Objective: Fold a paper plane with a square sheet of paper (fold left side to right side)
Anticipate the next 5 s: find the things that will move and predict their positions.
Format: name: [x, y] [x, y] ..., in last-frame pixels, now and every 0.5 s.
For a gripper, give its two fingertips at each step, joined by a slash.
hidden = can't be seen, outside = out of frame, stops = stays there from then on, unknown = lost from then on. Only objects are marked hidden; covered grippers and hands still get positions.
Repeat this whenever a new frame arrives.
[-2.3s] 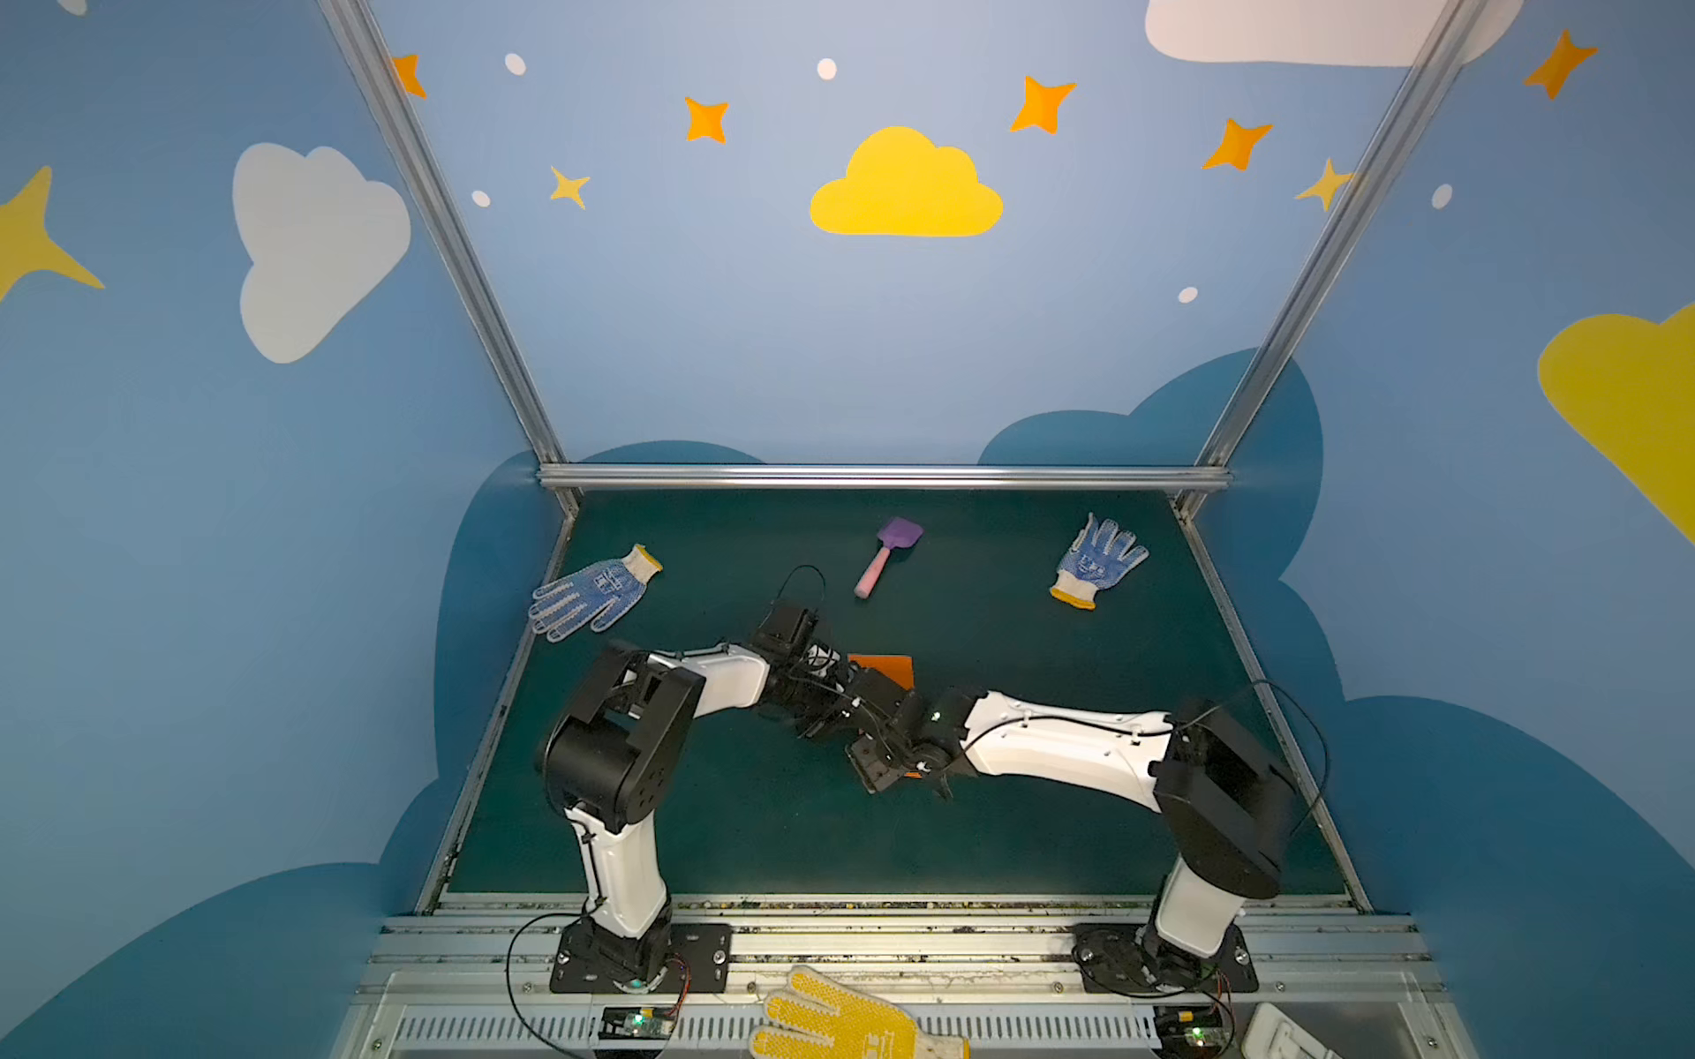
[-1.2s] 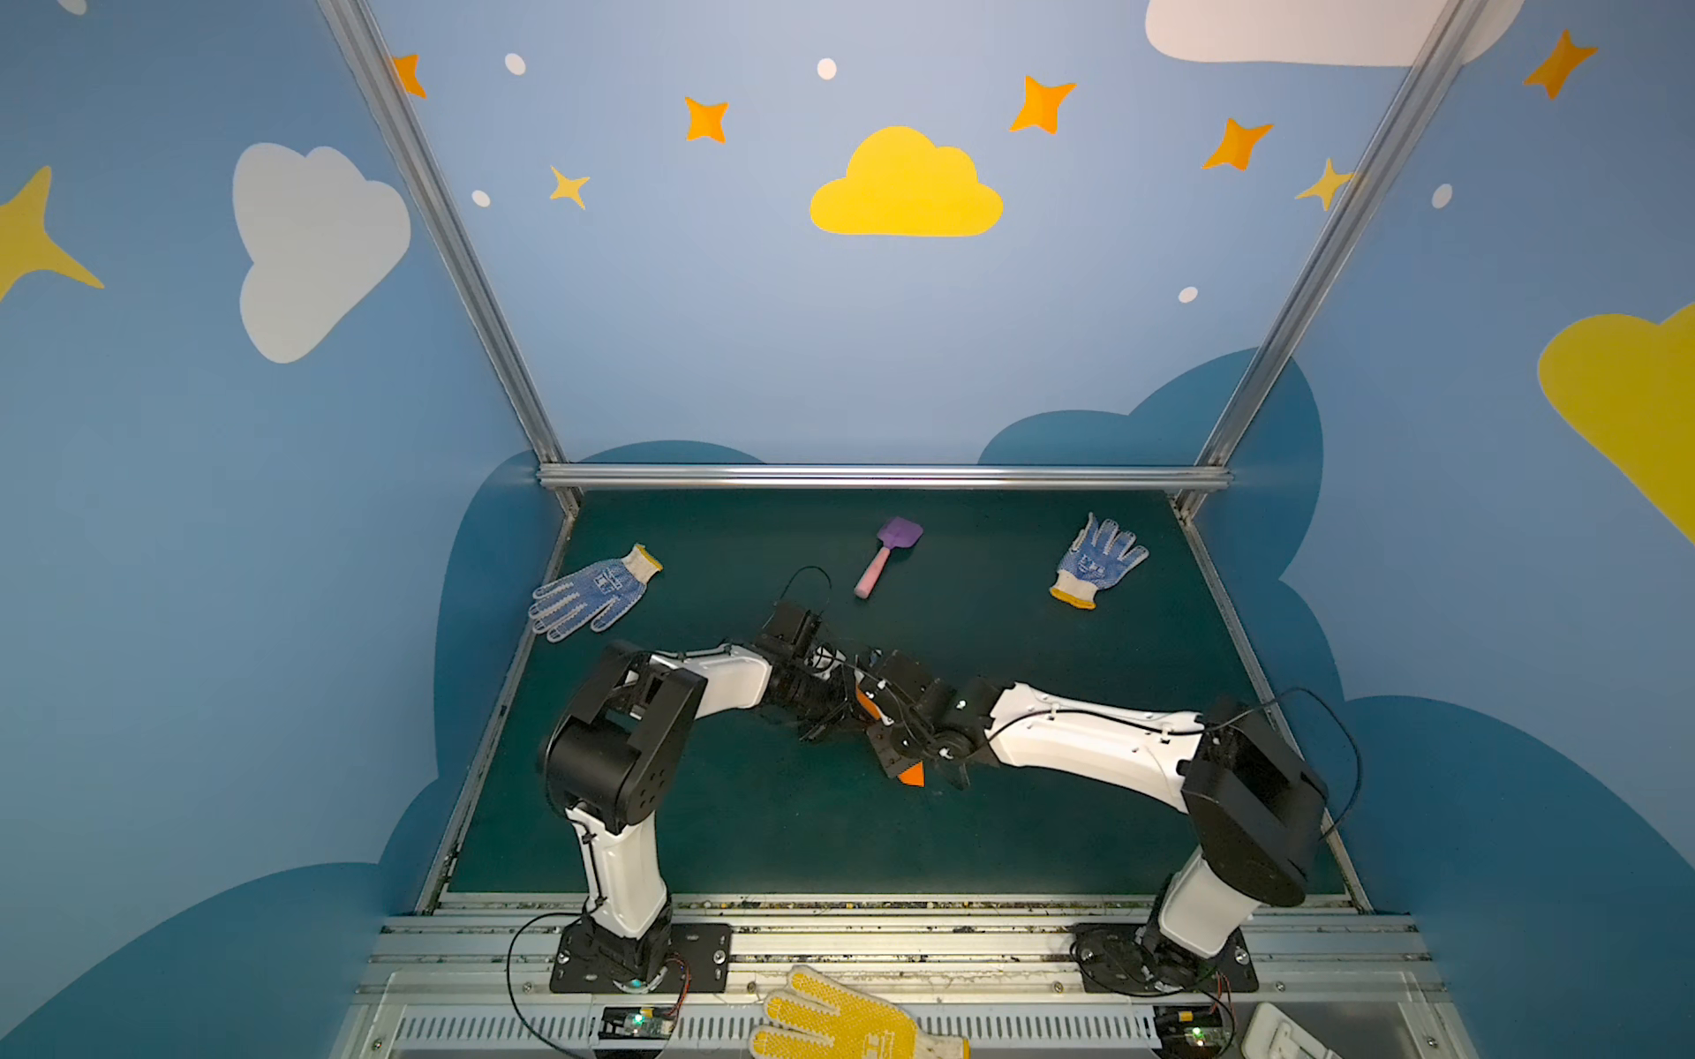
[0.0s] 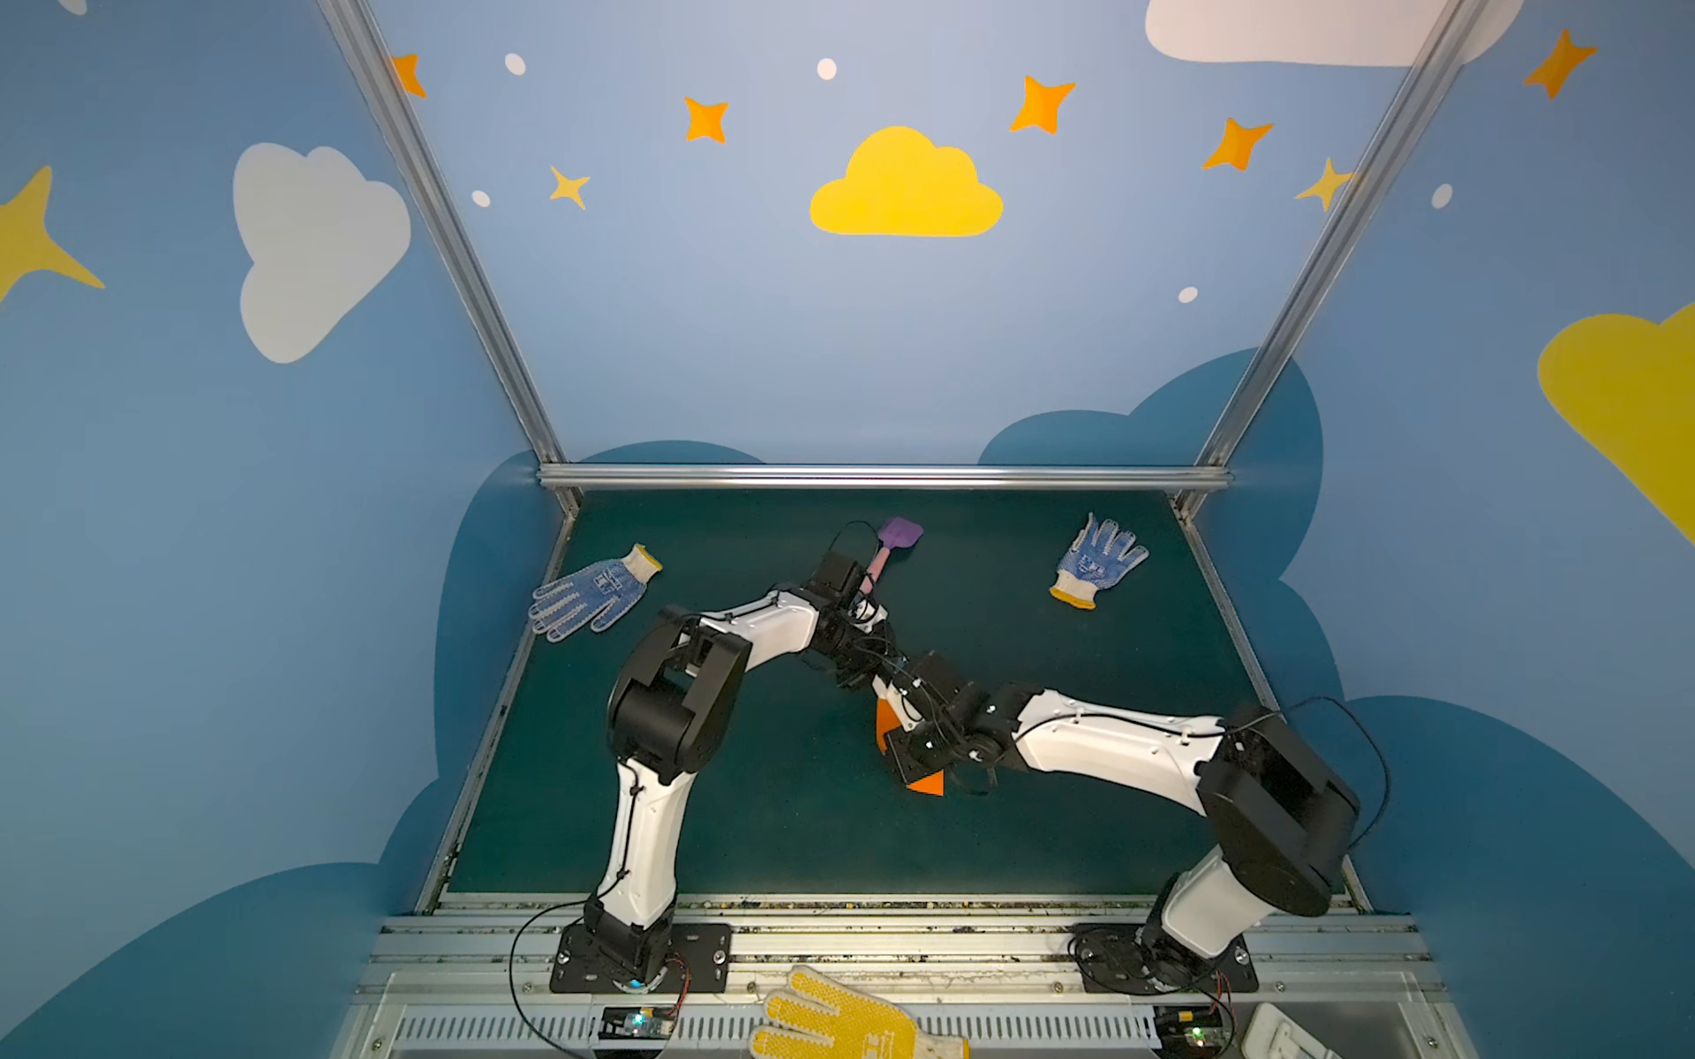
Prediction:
left gripper: [895, 672]/[887, 680] [902, 686]/[894, 693] [906, 688]/[898, 696] [906, 688]/[898, 696] [906, 688]/[898, 696] [906, 688]/[898, 696] [902, 688]/[896, 696] [896, 697]/[891, 705] [906, 727]/[900, 735] [907, 738]/[902, 746] [906, 741]/[900, 749]
right gripper: [887, 731]/[890, 739] [900, 729]/[902, 737] [924, 725]/[927, 733] stops

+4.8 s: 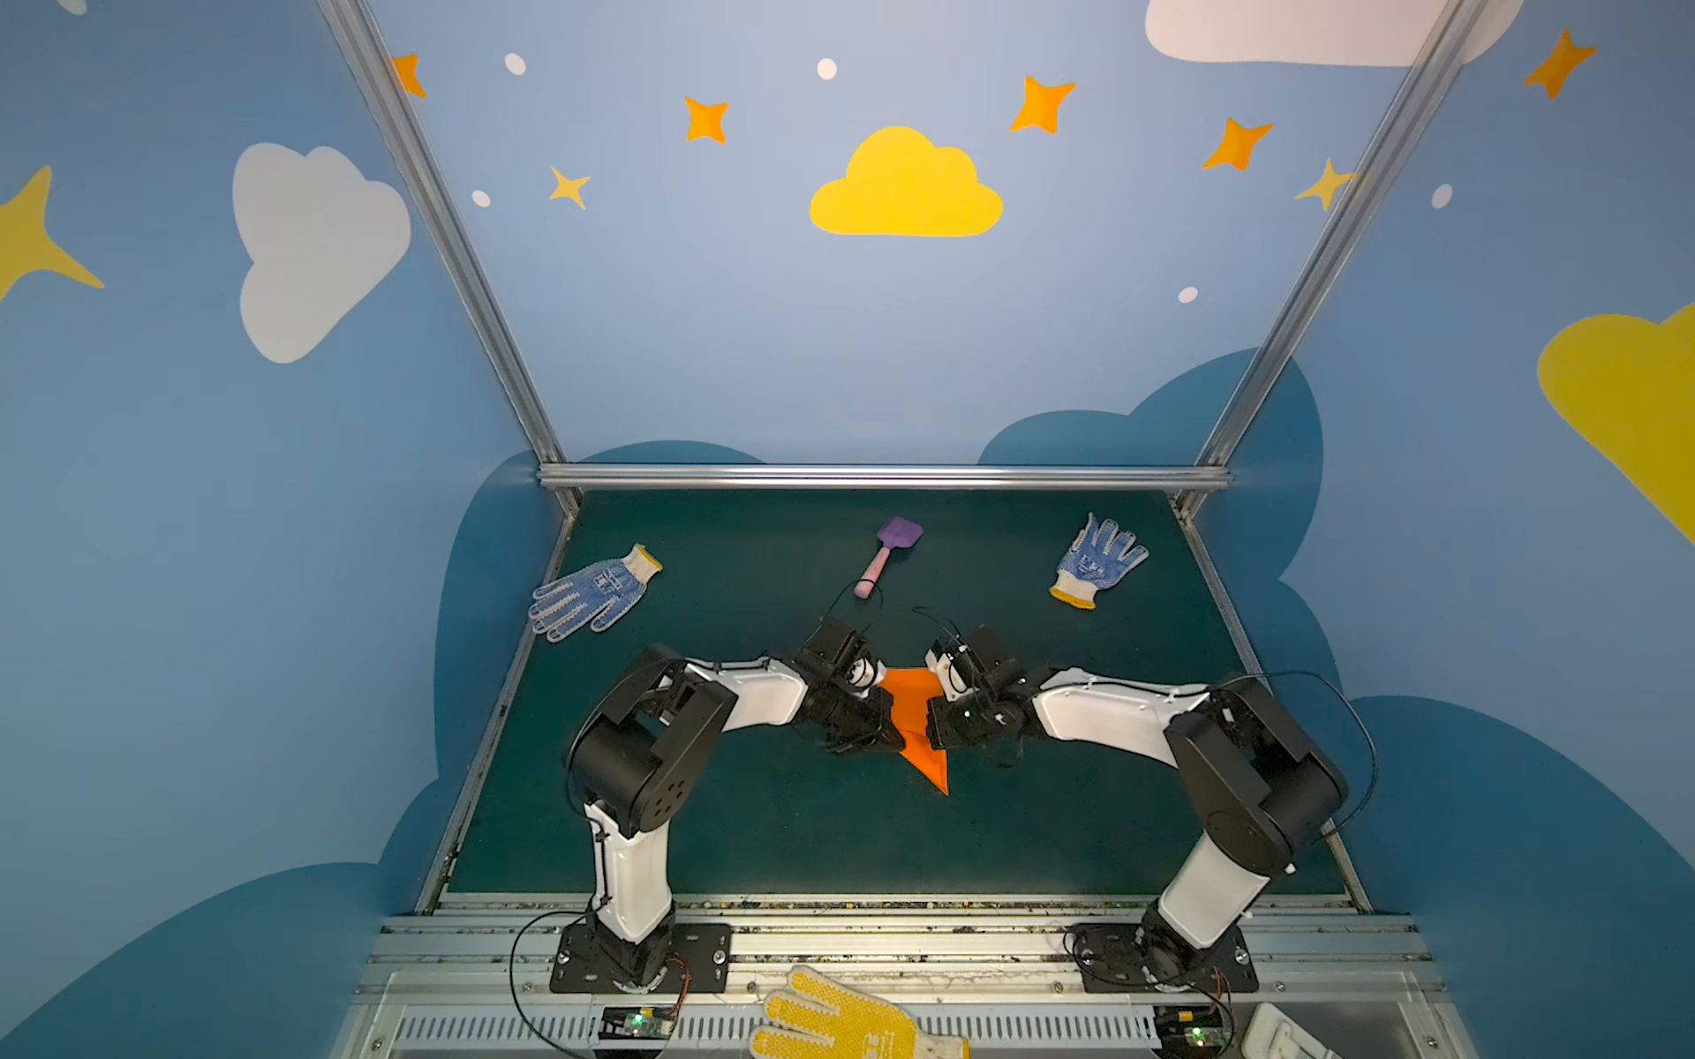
left gripper: [906, 741]/[900, 749] [906, 741]/[900, 749] [916, 686]/[911, 694] [911, 704]/[906, 712] [911, 704]/[906, 712] [908, 696]/[903, 704] [911, 736]/[906, 744] [911, 743]/[906, 751] [907, 740]/[902, 748] stops

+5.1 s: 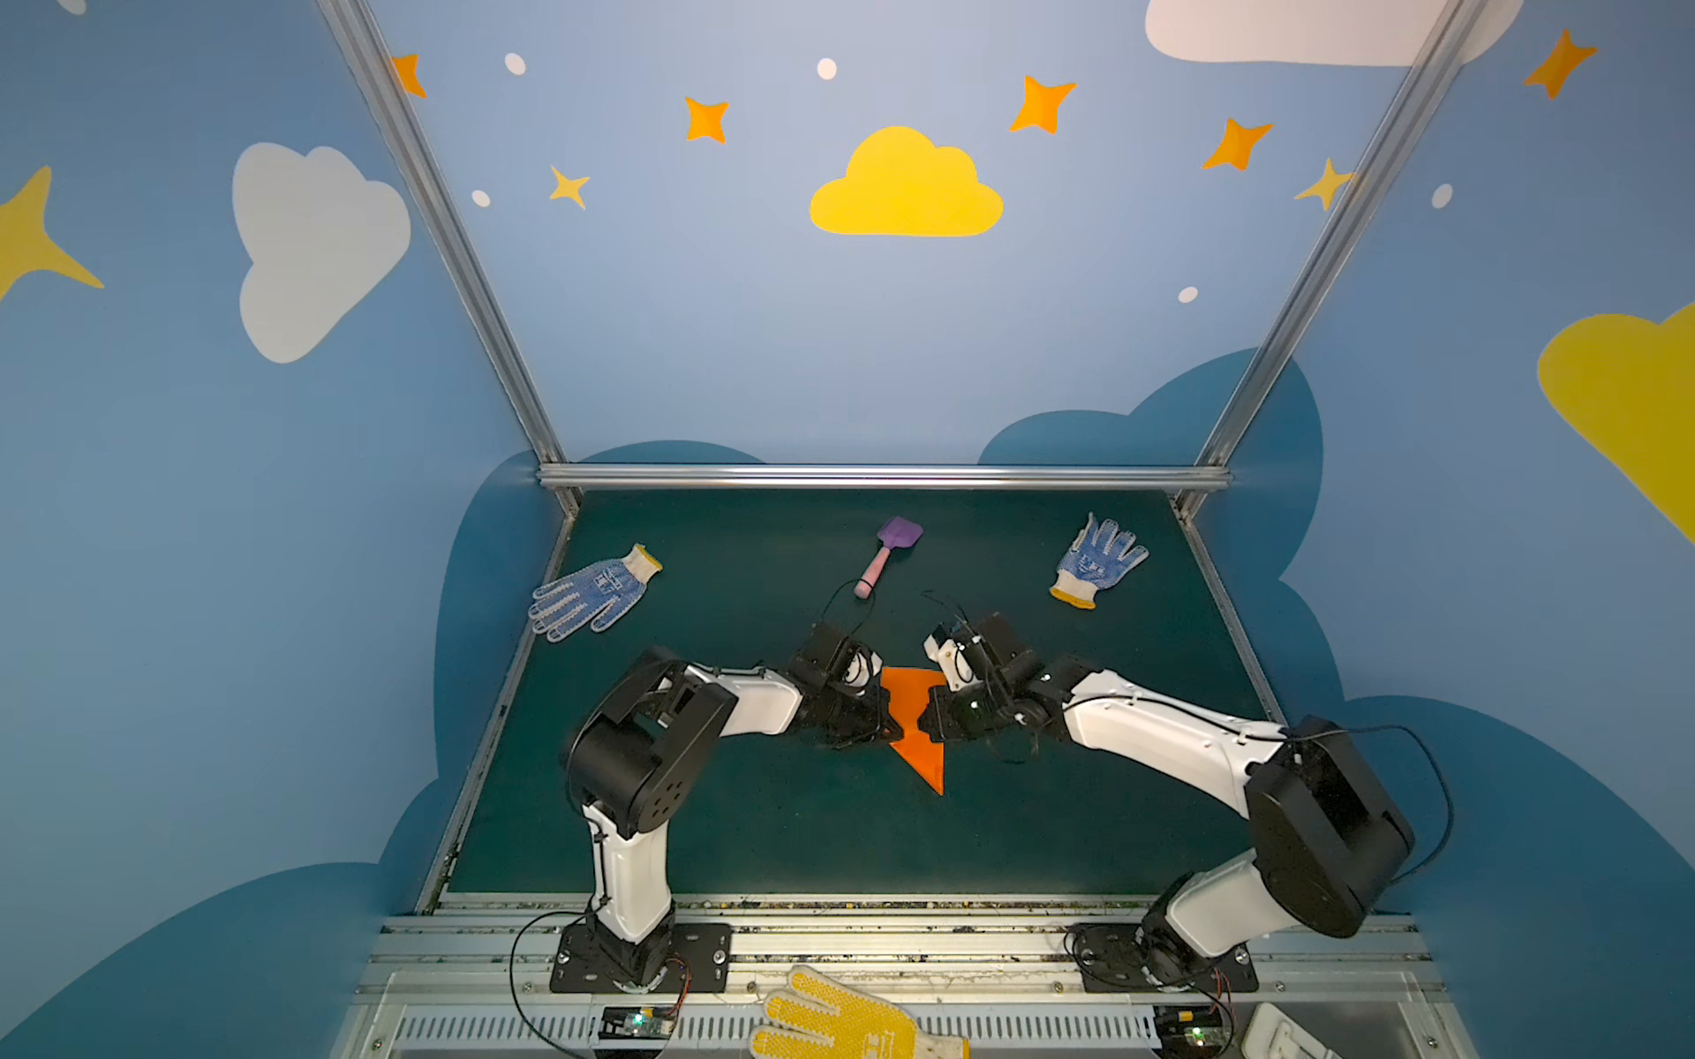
right gripper: [916, 720]/[922, 728] [895, 750]/[900, 758] [896, 752]/[902, 760] [911, 755]/[916, 763] [908, 757]/[913, 765] [906, 760]/[911, 768] [912, 762]/[918, 770] [919, 765]/[924, 773] [982, 767]/[987, 775] [977, 763]/[983, 771] [946, 756]/[952, 764]

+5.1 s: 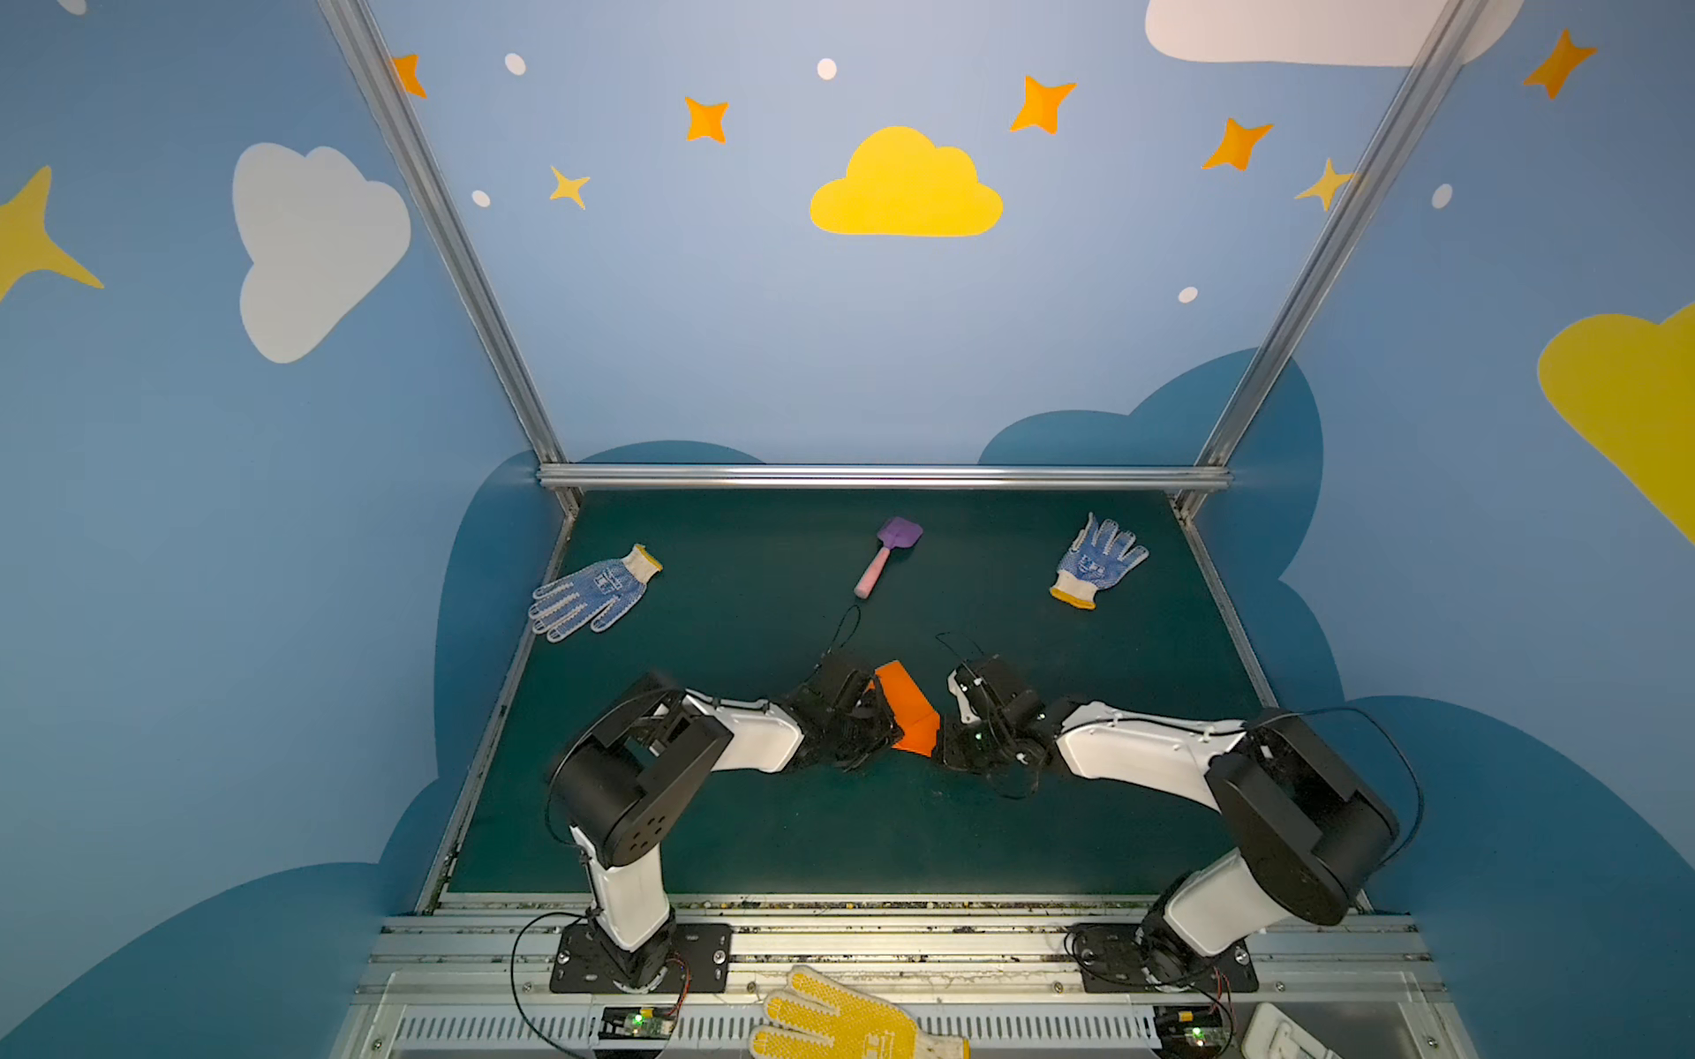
left gripper: [903, 728]/[900, 736] [899, 732]/[894, 740] [914, 739]/[909, 747] [930, 746]/[925, 753] [933, 742]/[928, 750] [926, 737]/[921, 745] [899, 721]/[893, 730] [872, 702]/[867, 713] [916, 707]/[911, 715] [920, 718]/[915, 726] [922, 723]/[916, 731]

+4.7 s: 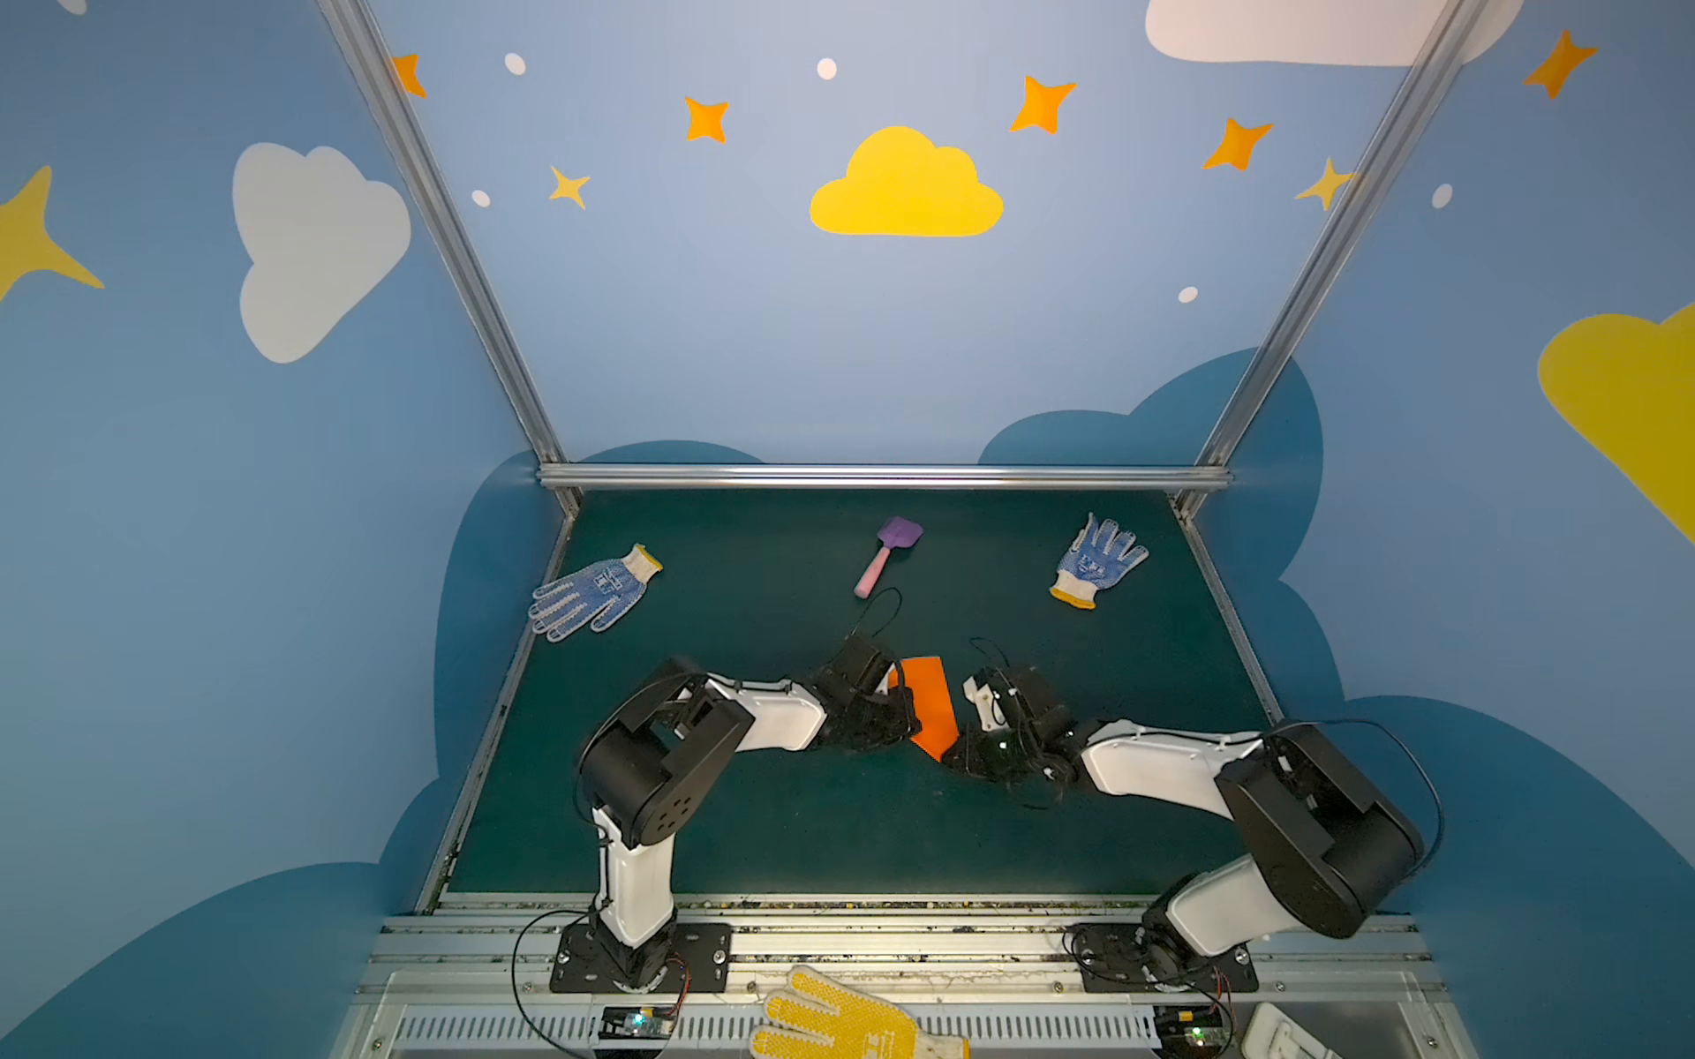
right gripper: [940, 757]/[945, 765] [965, 772]/[971, 780] [980, 777]/[986, 785] [955, 744]/[961, 752] [947, 729]/[952, 737] [948, 725]/[953, 733] [948, 723]/[953, 731] [948, 723]/[953, 731] [948, 723]/[953, 731] [935, 710]/[940, 717] [910, 736]/[917, 746]

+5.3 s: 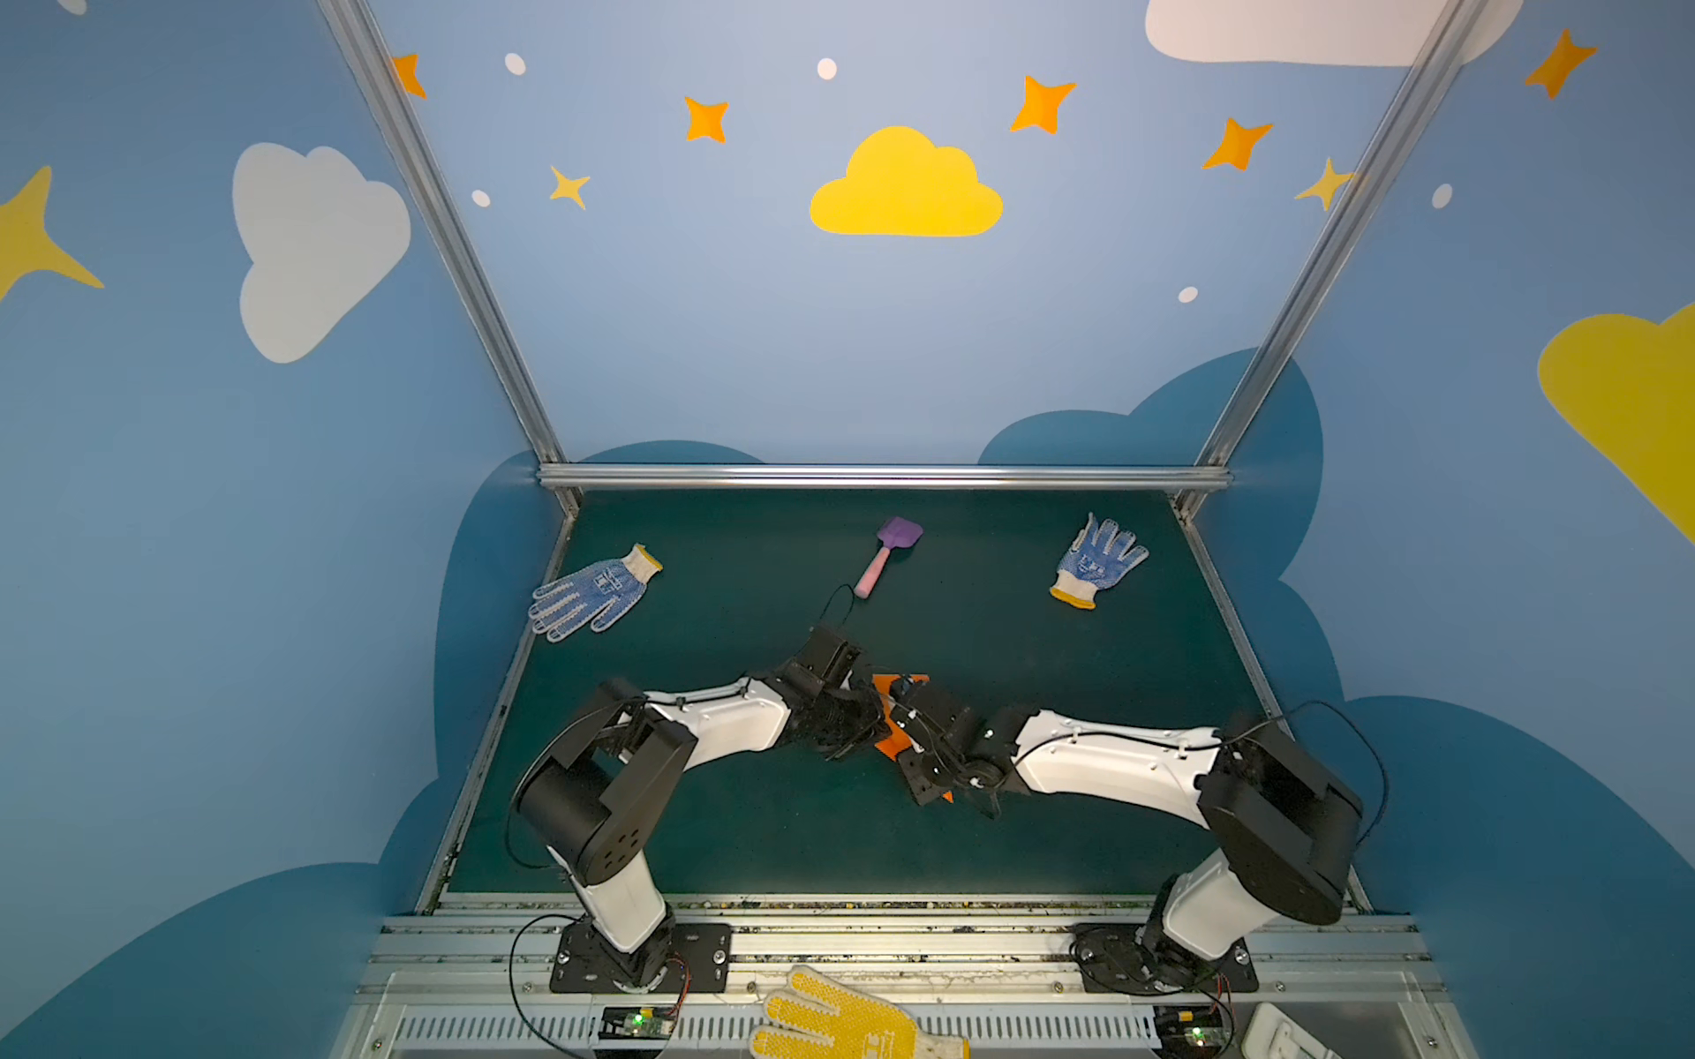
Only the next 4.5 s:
orange paper sheet: [908, 725] [907, 721] [904, 714] [900, 712] [895, 706] [891, 697] stops
left gripper: [890, 725]/[885, 733] [893, 724]/[887, 732] [891, 720]/[886, 729] [895, 711]/[888, 723] [896, 693]/[888, 704] [884, 689]/[878, 698] [883, 700]/[878, 708] [883, 705]/[878, 713] stops

